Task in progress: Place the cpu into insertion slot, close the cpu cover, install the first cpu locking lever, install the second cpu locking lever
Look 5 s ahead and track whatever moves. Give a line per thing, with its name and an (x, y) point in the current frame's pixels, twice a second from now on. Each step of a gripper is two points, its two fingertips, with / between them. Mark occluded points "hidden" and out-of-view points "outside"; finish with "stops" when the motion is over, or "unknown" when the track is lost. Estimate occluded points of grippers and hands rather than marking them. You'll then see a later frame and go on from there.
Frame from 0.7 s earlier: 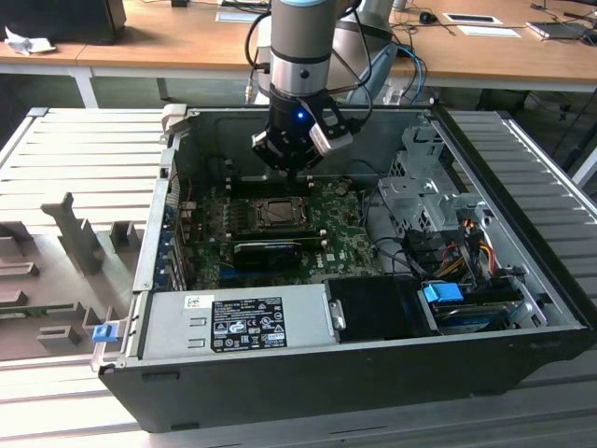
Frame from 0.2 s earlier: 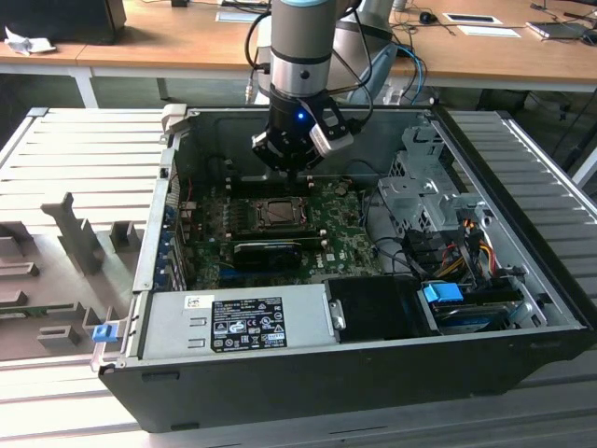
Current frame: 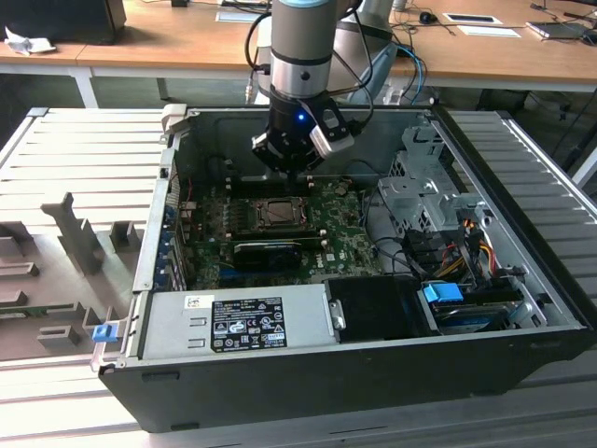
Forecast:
metal cpu locking lever: (298, 200) (298, 200) (298, 200) (298, 200) (298, 200) (298, 200) (298, 200) (298, 202) (297, 205) (296, 208) (294, 212)
gripper: (291, 194)/(291, 194) (292, 199)/(292, 199) (293, 202)/(292, 202) (293, 200)/(293, 200) (294, 202)/(293, 202) (294, 202)/(294, 202) (296, 206)/(295, 206) (296, 211)/(296, 211) (296, 215)/(295, 215) (296, 219)/(295, 219) (293, 226)/(293, 226)

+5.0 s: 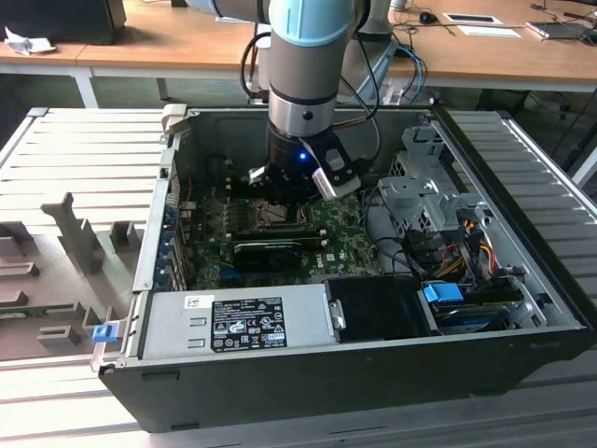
metal cpu locking lever: (294, 212) (288, 214) (284, 216) (282, 217) (280, 219) (279, 220) (278, 221) hidden hidden hidden hidden
gripper: (293, 226)/(293, 226) (279, 228)/(278, 228) (275, 233)/(275, 233) (270, 230)/(270, 230) (267, 232)/(267, 232) (262, 234)/(261, 234) (261, 235)/(260, 235) stops

